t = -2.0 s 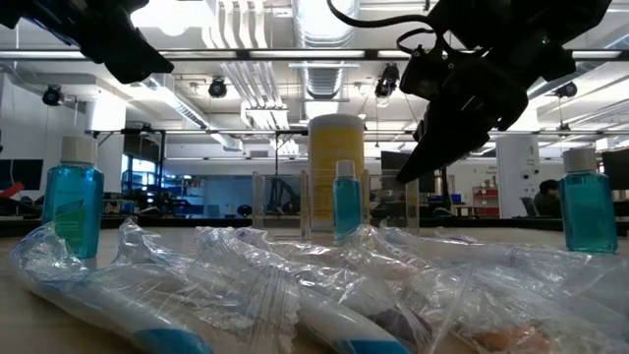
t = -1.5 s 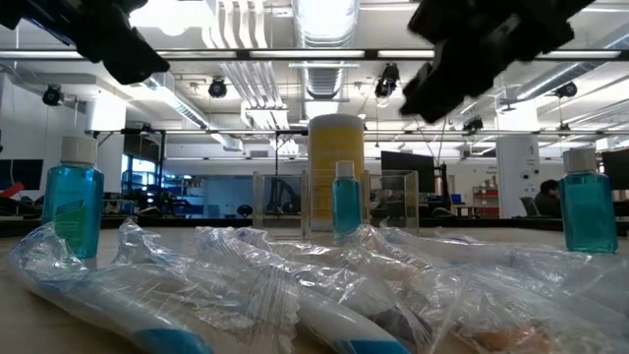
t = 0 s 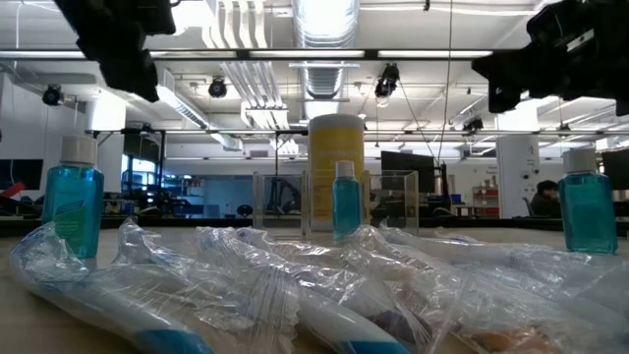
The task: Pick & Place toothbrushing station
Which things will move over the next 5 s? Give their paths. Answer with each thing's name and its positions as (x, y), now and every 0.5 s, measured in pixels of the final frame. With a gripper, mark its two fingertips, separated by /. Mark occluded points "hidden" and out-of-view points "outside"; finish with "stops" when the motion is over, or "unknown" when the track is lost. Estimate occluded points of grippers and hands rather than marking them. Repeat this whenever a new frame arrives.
blue mouthwash bottle: (74, 200) (74, 200) (74, 200) (74, 200) (74, 200) (74, 200) (74, 200) (105, 170) (244, 58) (310, 94) (324, 129)
robot's left gripper: (160, 90)/(160, 89) (140, 48)/(137, 33) (91, 110)/(72, 93) (102, 133)/(84, 119) (97, 149)/(81, 137) (91, 167)/(75, 158) (95, 166)/(82, 159) (95, 154)/(85, 149) (259, 13)/(251, 5) (316, 76)/(306, 75) (326, 108)/(316, 108)
robot's right gripper: (471, 65)/(471, 65) (473, 76)/(472, 76) (472, 75)/(472, 76) (472, 77)/(472, 77) (472, 78)/(472, 78) (472, 78)/(472, 78) (472, 78)/(472, 78) (471, 78)/(471, 78) (470, 79)/(470, 79) (465, 89)/(464, 89) (465, 93)/(465, 93)

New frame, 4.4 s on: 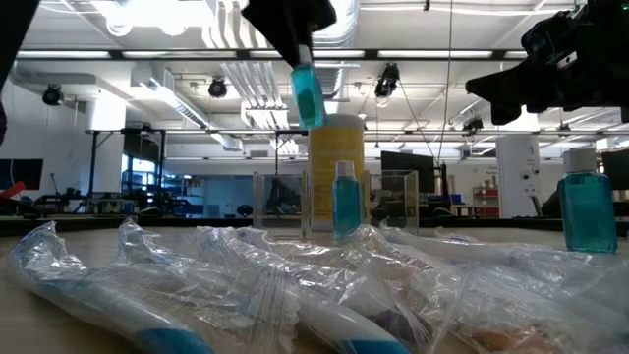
blue mouthwash bottle: (307, 88) (321, 122) (326, 145) (324, 172) (324, 197) stops
robot's left gripper: (303, 68)/(294, 66) (329, 103)/(319, 103) (322, 122)/(312, 121) (323, 148)/(312, 149) (322, 172)/(312, 173) (328, 166)/(313, 169) (289, 127)/(274, 122) (208, 37)/(206, 35) (178, 55)/(178, 55) (177, 80)/(176, 79) (172, 99)/(171, 98)
robot's right gripper: (465, 86)/(465, 86) (465, 93)/(465, 93) (465, 93)/(465, 93) (465, 93)/(465, 93) (465, 93)/(465, 93) (465, 93)/(465, 93) (465, 93)/(465, 93) (465, 93)/(465, 93) (465, 89)/(465, 89) (496, 79)/(496, 79) (550, 49)/(550, 49)

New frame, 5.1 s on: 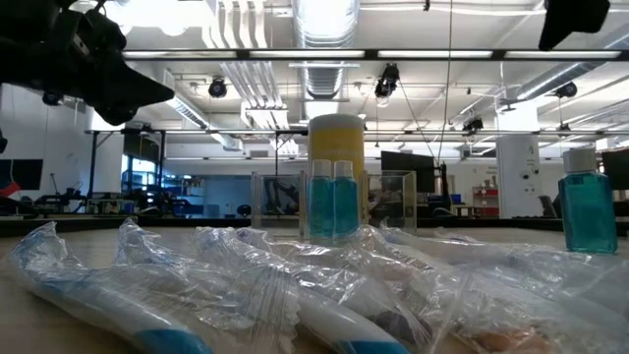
blue mouthwash bottle: (587, 203) (587, 203) (587, 203) (587, 203) (587, 203) (587, 203) (565, 185) (538, 162) (417, 61) (361, 104) (329, 123)
robot's left gripper: (171, 101)/(171, 101) (168, 110)/(167, 110) (166, 112)/(166, 111) (165, 111)/(165, 110) (164, 110)/(163, 109) (164, 110)/(163, 109) (162, 108)/(161, 108) (162, 109)/(161, 108) (165, 101)/(164, 100) (165, 103)/(164, 102) (163, 114)/(162, 113)
robot's right gripper: (543, 51)/(543, 51) (535, 72)/(543, 85) (566, 123)/(577, 128) (578, 149)/(590, 154) (577, 156)/(588, 159) (578, 159)/(586, 163) (580, 163)/(584, 165) (537, 118)/(536, 123) (429, 27)/(426, 34) (367, 70)/(365, 74) (332, 93)/(332, 97)

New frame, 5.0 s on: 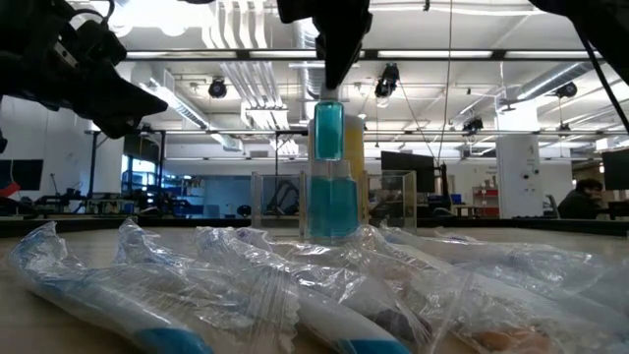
blue mouthwash bottle: (329, 123) (333, 117) (336, 109) (328, 115) (324, 148) (324, 160) (322, 182) (321, 198) (321, 198) (327, 198) (327, 198)
robot's right gripper: (332, 93)/(332, 97) (334, 83)/(335, 86) (341, 72)/(341, 77) (334, 73)/(334, 78) (329, 106)/(329, 110) (328, 122)/(328, 125) (325, 145)/(326, 146) (326, 165)/(327, 165) (310, 151)/(312, 154) (320, 113)/(322, 119) outside

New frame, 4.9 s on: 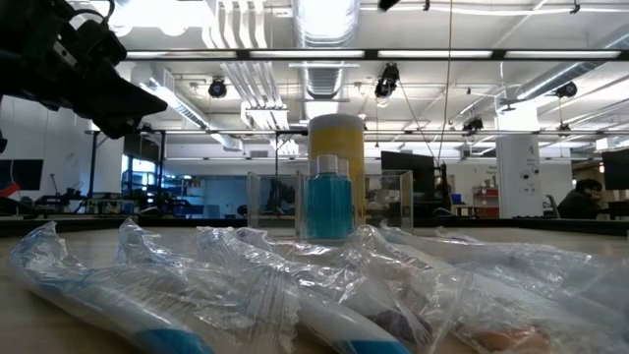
robot's left gripper: (163, 113)/(162, 113) (163, 113)/(162, 113) (163, 113)/(162, 112) (159, 113)/(158, 112) (150, 121)/(149, 120) (145, 120)/(144, 119) stops
robot's right gripper: outside/(385, 7) outside (556, 43)/(557, 56) (604, 48)/(611, 65) outside outside stops

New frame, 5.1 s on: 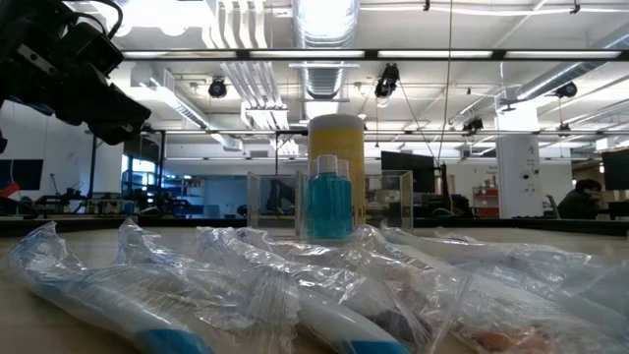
blue mouthwash bottle: hidden hidden (526, 52) (396, 86) (361, 116) (355, 120) (351, 137) (350, 144) (350, 153) (350, 162) (346, 184)
robot's right gripper: outside outside (467, 18)/(473, 28) (367, 53)/(373, 60) (354, 92)/(361, 98) (350, 92)/(358, 98) (345, 112)/(353, 117) (344, 120)/(350, 124) (340, 125)/(347, 129) (343, 130)/(349, 134) (338, 129)/(350, 135)

